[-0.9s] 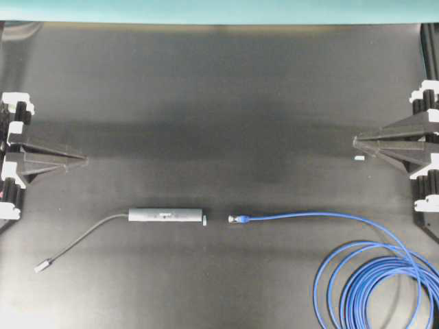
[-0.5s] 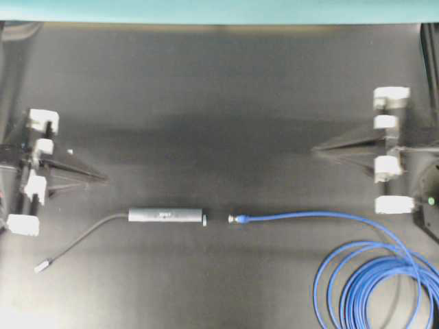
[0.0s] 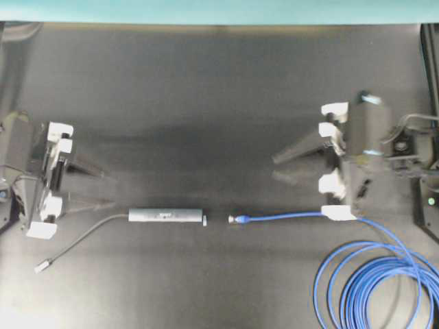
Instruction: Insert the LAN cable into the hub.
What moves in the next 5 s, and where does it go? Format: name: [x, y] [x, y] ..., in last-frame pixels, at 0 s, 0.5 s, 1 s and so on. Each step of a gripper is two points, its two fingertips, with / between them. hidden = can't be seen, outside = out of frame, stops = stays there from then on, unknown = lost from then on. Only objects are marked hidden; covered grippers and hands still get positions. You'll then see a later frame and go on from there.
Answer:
blue LAN cable plug: [239, 219] [239, 219] [239, 219] [239, 219] [239, 219] [239, 219] [239, 219] [234, 216] [224, 213] [220, 213] [216, 214]
robot's left gripper: [127, 172]/[122, 203] [131, 174]/[126, 213] [162, 187]/[159, 224] [179, 194]/[177, 229] [181, 206]/[180, 221] [186, 205]/[184, 220] [185, 205]/[184, 221] [188, 204]/[187, 220] stops
robot's right gripper: [271, 179]/[271, 153] [250, 211]/[252, 167] [249, 218]/[252, 175] [252, 228]/[253, 185] [254, 233]/[254, 190] [248, 240]/[249, 200] [240, 229]/[241, 210] [236, 222]/[237, 212] [220, 217]/[221, 206] stops

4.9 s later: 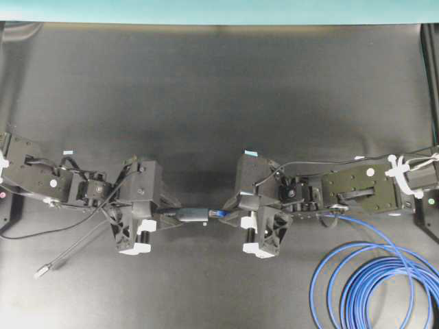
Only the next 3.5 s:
robot's left gripper: [190, 204]/[189, 220] [190, 204]/[189, 219] [194, 204]/[192, 220] [195, 207]/[193, 223] [200, 205]/[198, 221] [201, 207]/[199, 223] [205, 205]/[204, 221] [201, 205]/[199, 221]
robot's right gripper: [218, 218]/[219, 207] [216, 220]/[217, 209] [216, 223]/[217, 212] [213, 224]/[214, 213] [214, 221]/[216, 210] [208, 221]/[209, 210] stops

